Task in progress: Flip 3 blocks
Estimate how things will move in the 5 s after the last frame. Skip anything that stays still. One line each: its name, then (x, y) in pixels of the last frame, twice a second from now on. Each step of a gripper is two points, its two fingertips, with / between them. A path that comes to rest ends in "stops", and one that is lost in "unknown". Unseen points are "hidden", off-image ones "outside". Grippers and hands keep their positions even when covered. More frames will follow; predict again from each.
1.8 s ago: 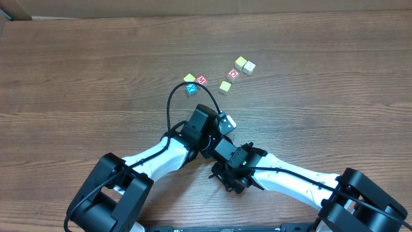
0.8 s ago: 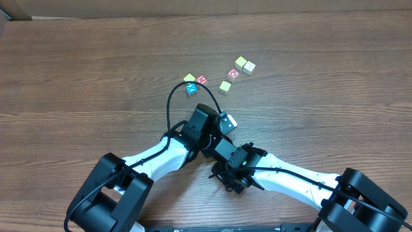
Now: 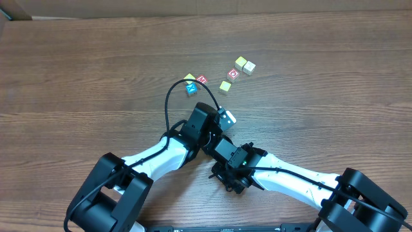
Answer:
robot's left gripper: (216, 129)/(216, 129) (211, 125)/(211, 125) (197, 118)/(197, 118) stops
robot's right gripper: (222, 177)/(222, 177) (222, 180)/(222, 180) (211, 180)/(211, 180) (212, 175)/(212, 175) (213, 173)/(213, 173) (214, 173)/(214, 173) (216, 174)/(216, 174) (211, 171)/(211, 171) (210, 167)/(210, 167) (212, 166)/(212, 166) (214, 167)/(214, 167)

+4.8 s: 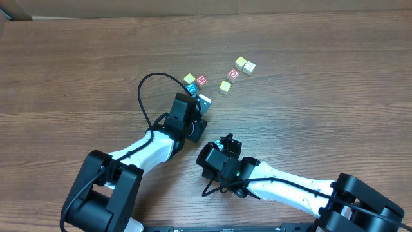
robot's right gripper: (213, 167)/(213, 167) (216, 166)/(216, 166) (206, 163)/(206, 163) (223, 159)/(223, 159) (233, 156)/(233, 156) (237, 158)/(237, 158) (237, 162)/(237, 162) (236, 162)/(236, 162) stops

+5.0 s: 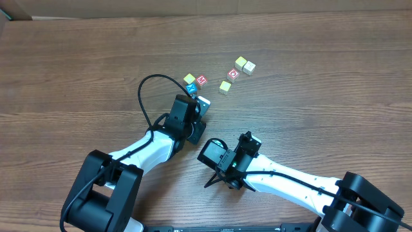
robot's left gripper: (195, 122)/(196, 122) (195, 122)/(196, 122) (195, 122)/(195, 122) (188, 108)/(188, 108) (142, 112)/(142, 112) (87, 174)/(87, 174) (88, 177)/(88, 177) (71, 179)/(119, 187) (73, 187)/(120, 195) stops
robot's right gripper: (234, 163)/(234, 163) (233, 164)/(233, 164) (233, 164)/(233, 164) (254, 159)/(254, 159) (267, 149)/(277, 150) (320, 142)/(334, 143) (391, 116)/outside (347, 139)/(408, 119) (345, 143)/(404, 121) stops

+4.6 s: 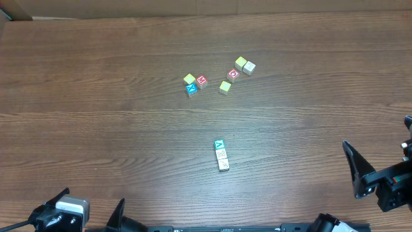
robot's right gripper: (345, 143)/(404, 121) (345, 143)/(404, 121) (355, 136)/outside (404, 139)/outside (335, 176)/(396, 151) (293, 150)/(334, 128) (300, 132)/(339, 120) (299, 131)/(333, 126) stops

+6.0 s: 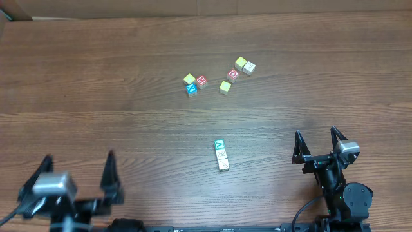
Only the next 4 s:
robot's left gripper: (55, 149)/(108, 145) (113, 130)/(152, 137) (124, 131)/(155, 132) (129, 137)/(159, 137) stops

